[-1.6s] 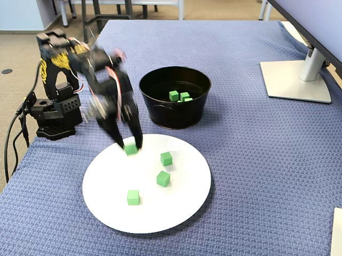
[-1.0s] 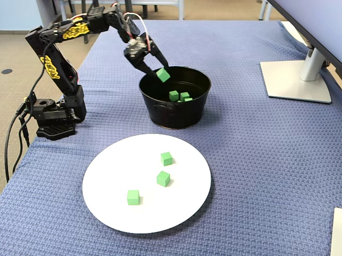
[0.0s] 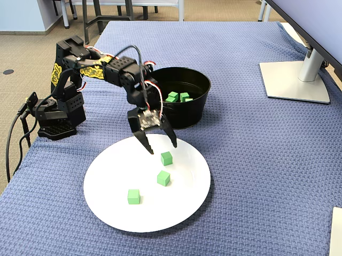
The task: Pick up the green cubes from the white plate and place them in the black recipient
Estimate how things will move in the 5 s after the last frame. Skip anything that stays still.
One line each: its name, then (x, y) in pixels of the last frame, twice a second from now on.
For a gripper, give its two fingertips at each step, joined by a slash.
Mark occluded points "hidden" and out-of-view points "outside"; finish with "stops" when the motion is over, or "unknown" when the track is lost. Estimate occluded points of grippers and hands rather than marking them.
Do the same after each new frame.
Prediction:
green cube: (166, 158) (166, 158) (166, 158) (167, 158) (158, 123) (159, 104) (165, 95) hidden hidden hidden hidden
gripper: (156, 155)/(170, 150) (162, 165)/(174, 160) (165, 164)/(176, 159) (166, 165)/(170, 163) (164, 148)/(166, 148) (169, 78)/(171, 77) (166, 73)/(178, 63) (147, 137)/(148, 137) (127, 184)/(132, 183) (128, 191)/(150, 189) (125, 198)/(148, 195)

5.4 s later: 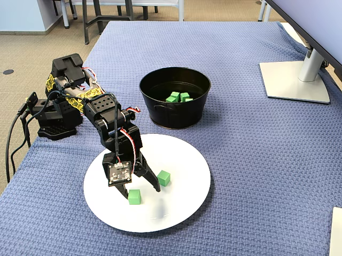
green cube: (135, 197) (133, 195) (137, 154) (170, 96) (170, 82) hidden hidden hidden hidden hidden hidden
gripper: (132, 202)/(153, 198) (132, 201)/(135, 201) (134, 157)/(136, 156) (173, 98)/(175, 97) (169, 83)/(176, 77) (160, 126)/(164, 124) (147, 179)/(167, 169) (152, 188)/(171, 175) (163, 182)/(178, 170) (167, 183)/(181, 171) (165, 187)/(178, 176)

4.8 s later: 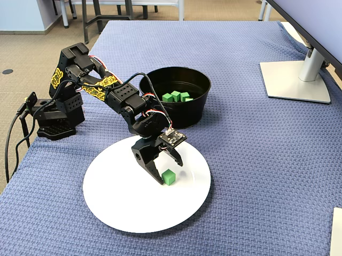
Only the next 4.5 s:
green cube: (168, 177) (167, 178) (167, 179) (160, 150) (149, 101) (166, 69) (178, 89) (185, 101) stops
gripper: (166, 186)/(179, 175) (164, 188)/(175, 180) (164, 188)/(166, 186) (160, 177)/(162, 176) (147, 111)/(149, 109) (165, 72)/(166, 70) (161, 68)/(168, 61) (127, 75)/(127, 75) (114, 107)/(114, 107) (110, 119)/(110, 119)

